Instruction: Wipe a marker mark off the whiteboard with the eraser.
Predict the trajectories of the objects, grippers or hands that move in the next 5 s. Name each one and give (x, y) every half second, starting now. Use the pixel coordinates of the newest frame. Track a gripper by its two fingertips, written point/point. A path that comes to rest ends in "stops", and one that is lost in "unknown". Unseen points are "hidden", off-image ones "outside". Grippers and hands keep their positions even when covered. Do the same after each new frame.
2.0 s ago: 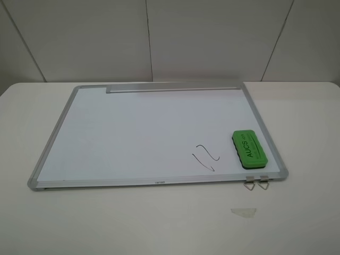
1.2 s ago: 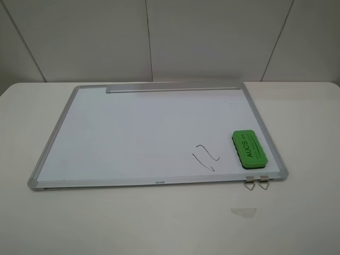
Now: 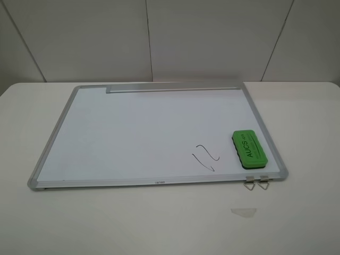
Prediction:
black robot gripper: outside outside (266, 119)/(308, 122) (251, 131)/(289, 131) (236, 144)/(269, 140) (229, 147)/(261, 141) (232, 140)/(264, 134) (231, 142)/(263, 136) (233, 147)/(263, 142) (235, 147)/(263, 141) (238, 146)/(262, 140)

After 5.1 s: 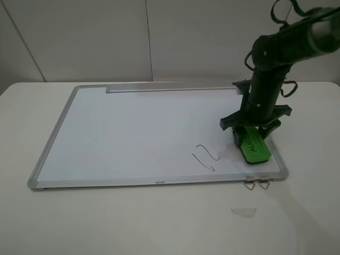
green whiteboard eraser: (252, 144) (215, 145) (207, 163) (206, 165) (212, 153) (219, 140) (198, 143) (187, 141) (200, 133) (202, 138) (204, 142)
black robot gripper: (238, 146)/(262, 140) (202, 152)/(223, 137) (198, 172)/(212, 155) (197, 173)/(211, 156) (203, 160)/(218, 145) (210, 147)/(225, 132) (188, 151)/(205, 136) (177, 149)/(195, 135) (189, 139)/(208, 128) (191, 144)/(210, 132) (192, 149)/(212, 136)

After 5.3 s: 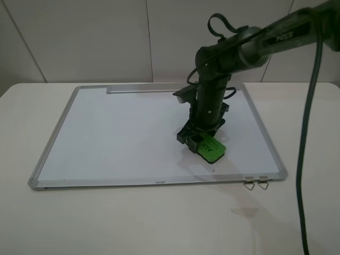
green whiteboard eraser: (205, 145) (203, 141) (188, 143) (198, 129) (204, 124) (203, 125) (210, 141) (209, 156) (201, 153) (205, 146) (210, 140)
black robot gripper: (193, 152)/(213, 138) (192, 148)/(211, 134) (176, 150)/(196, 137) (187, 135)/(206, 124) (193, 128)/(212, 118) (192, 130)/(212, 120) (198, 146)/(219, 135) (197, 162)/(219, 150) (189, 160)/(211, 148) (194, 152)/(215, 141) (199, 145)/(220, 135)

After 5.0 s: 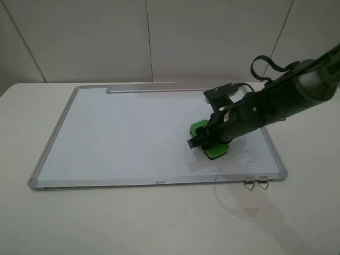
green whiteboard eraser: (209, 140) (214, 139) (218, 149) (227, 151) (262, 149) (269, 139) (266, 143) (262, 150) stops
black robot gripper: (199, 146)/(219, 135) (203, 145)/(224, 135) (207, 155)/(229, 145) (214, 156)/(237, 145) (247, 151)/(273, 144) (254, 139)/(281, 134) (249, 142)/(278, 141) (248, 143)/(282, 143) (266, 124)/(302, 121) outside outside

